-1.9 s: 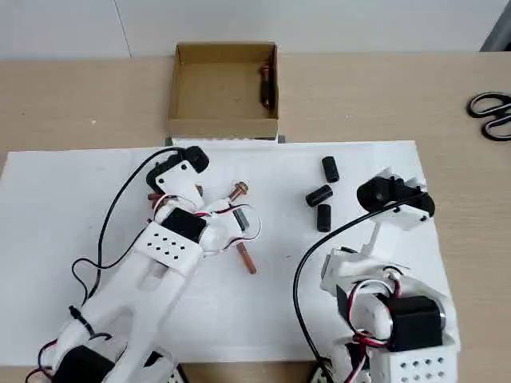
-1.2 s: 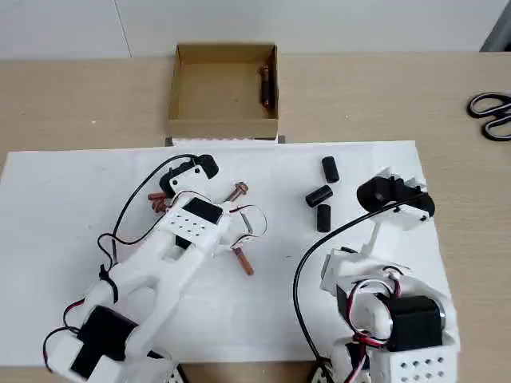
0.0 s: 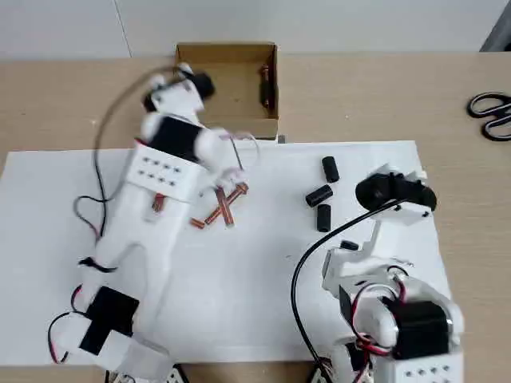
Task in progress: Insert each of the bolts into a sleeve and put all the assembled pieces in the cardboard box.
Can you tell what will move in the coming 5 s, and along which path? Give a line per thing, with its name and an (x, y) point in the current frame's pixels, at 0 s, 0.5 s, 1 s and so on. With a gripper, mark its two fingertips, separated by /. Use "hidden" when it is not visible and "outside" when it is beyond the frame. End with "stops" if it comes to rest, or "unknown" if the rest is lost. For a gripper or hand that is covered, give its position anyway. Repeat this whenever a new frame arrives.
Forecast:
copper bolt: (220, 196) (172, 152) (123, 178) (141, 205) (184, 214) (205, 218) (208, 219) (219, 233) (219, 236) (237, 238) (237, 237)
black sleeve: (349, 252) (350, 242) (321, 232) (277, 239) (247, 255) (234, 260) (228, 258) (229, 252) (229, 252) (240, 245) (240, 244)
left gripper: (212, 184)/(223, 180) (163, 136)/(180, 132) (108, 165)/(127, 158) (122, 193)/(141, 184) (167, 202)/(184, 194) (187, 207)/(205, 199) (190, 207)/(208, 200) (201, 223)/(217, 219) (200, 225)/(217, 222) (209, 223)/(242, 239) (178, 206)/(217, 207)
right gripper: (339, 253)/(359, 256) (339, 243)/(360, 243) (308, 230)/(330, 226) (264, 238)/(285, 229) (236, 256)/(254, 245) (222, 264)/(241, 251) (217, 263)/(236, 250) (219, 255)/(237, 243) (219, 255)/(237, 243) (227, 248)/(248, 237) (224, 247)/(247, 236)

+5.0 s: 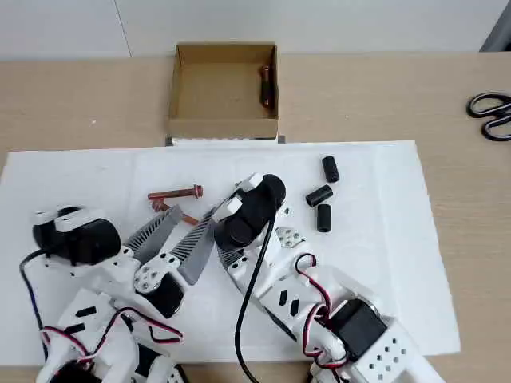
copper bolt: (237, 237) (261, 220) (284, 208) (299, 173) (288, 95) (259, 78) (252, 83) (252, 86) stops
black sleeve: (240, 244) (263, 227) (286, 214) (300, 178) (289, 98) (259, 82) (252, 87) (252, 91) stops
left gripper: (178, 206)/(217, 207) (158, 210)/(165, 209) (165, 225)/(172, 225) (168, 235)/(176, 235) stops
right gripper: (224, 247)/(247, 236) (248, 226)/(271, 218) (271, 212)/(294, 205) (286, 176)/(309, 171) (279, 104)/(298, 98) (251, 85)/(267, 81) (244, 89)/(260, 85) (244, 91)/(263, 87) (255, 106)/(275, 103) (272, 130)/(293, 128) (290, 155)/(311, 153)

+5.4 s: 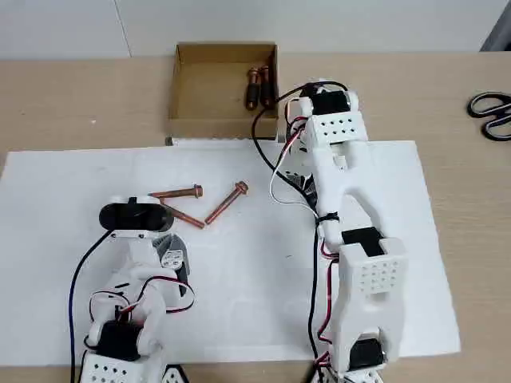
black sleeve: (323, 218) (323, 218) (323, 218) (323, 218) (323, 218) (323, 218) (320, 221) (328, 217) (359, 249) (366, 257) (378, 271)
left gripper: (168, 235)/(176, 235) (168, 235)/(176, 235) (168, 235)/(176, 235) (168, 235)/(176, 235) (168, 235)/(176, 235) (168, 235)/(176, 235) (168, 235)/(176, 235) (165, 230)/(173, 230) (170, 203)/(179, 219) (177, 172)/(200, 182) (214, 177)/(236, 191)
right gripper: (303, 174)/(326, 172) (306, 177)/(331, 177) (313, 199)/(339, 198) (310, 208)/(336, 206) (312, 211)/(334, 210) (314, 213)/(332, 212) (312, 215)/(328, 215) (319, 210)/(337, 211) (350, 241)/(368, 245) (359, 249)/(376, 255) (370, 263)/(388, 270)

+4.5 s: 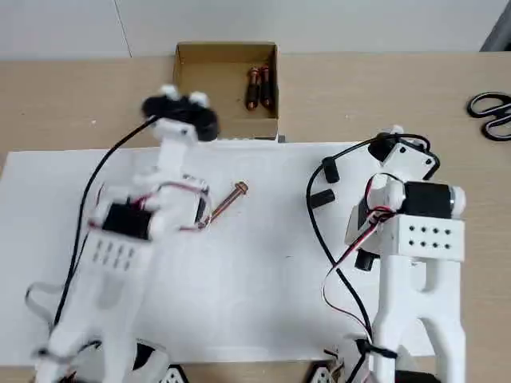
copper bolt: (227, 203) (227, 203) (226, 202) (226, 201) (226, 197) (228, 182) (230, 166) (203, 174) (169, 189) (166, 197) (171, 204)
black sleeve: (366, 257) (378, 271) (378, 270) (378, 270) (376, 269) (364, 268) (352, 267) hidden hidden hidden hidden
left gripper: (177, 172)/(200, 182) (214, 177)/(236, 191) (217, 182)/(235, 193) (221, 186)/(235, 195) (224, 187)/(235, 194) (227, 170)/(238, 177) (229, 153)/(241, 160) (200, 162)/(213, 166) (162, 178)/(179, 178) (154, 187)/(173, 184) (155, 195)/(174, 188)
right gripper: (359, 249)/(376, 255) (370, 263)/(388, 270) (371, 263)/(388, 269) (371, 263)/(389, 269) (369, 263)/(386, 269) (356, 263)/(374, 267) (343, 263)/(362, 266) (337, 256)/(357, 256) (332, 249)/(354, 244) (303, 255)/(325, 248) (269, 265)/(288, 255)

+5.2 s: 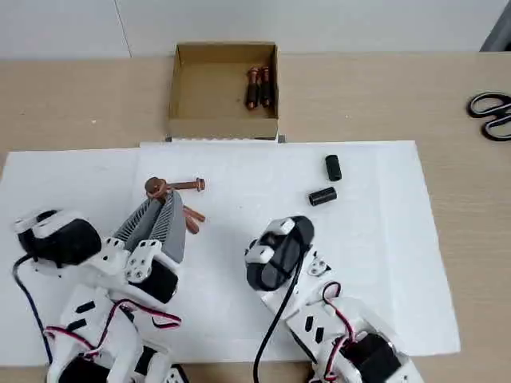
copper bolt: (173, 207) (213, 224) (225, 229) (231, 222) (234, 225) (239, 230) (249, 251) (248, 254) (257, 260) (267, 250) (294, 239)
left gripper: (155, 198)/(174, 190) (198, 212)/(216, 207) (210, 217)/(227, 213) (215, 209)/(234, 205) (218, 211)/(236, 208) (224, 216)/(241, 213) (232, 237)/(248, 239) (230, 241)/(246, 243) (229, 235)/(255, 255) (196, 211)/(204, 212) (192, 218)/(200, 222)
right gripper: (255, 269)/(274, 258) (242, 269)/(261, 258) (238, 274)/(256, 263) (238, 272)/(257, 261) (240, 267)/(261, 256) (242, 264)/(263, 254) (242, 265)/(263, 255) (240, 266)/(261, 255) (247, 266)/(267, 255) (253, 250)/(276, 245) (280, 242)/(303, 235)

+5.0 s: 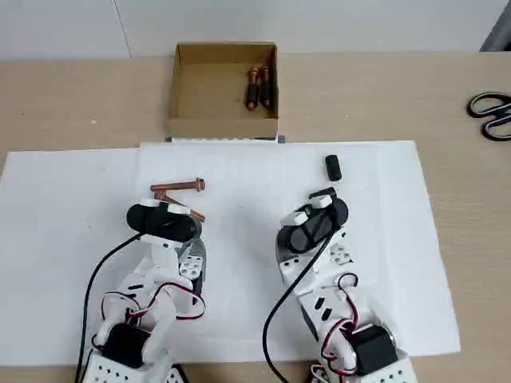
copper bolt: (294, 239) (304, 221) (280, 142) (254, 86) (244, 84) (234, 91) (224, 99) (222, 103) stops
black sleeve: hidden (305, 227) (281, 146) (255, 90) (245, 88) (236, 96) (226, 104) (224, 108) stops
right gripper: (280, 242)/(303, 235) (292, 227)/(314, 220) (270, 149)/(290, 143) (246, 94)/(264, 88) (237, 92)/(254, 86) (228, 99)/(245, 92) (218, 106)/(236, 99) (235, 113)/(256, 105) (263, 116)/(285, 111) (305, 155)/(329, 154) (314, 163)/(340, 163)

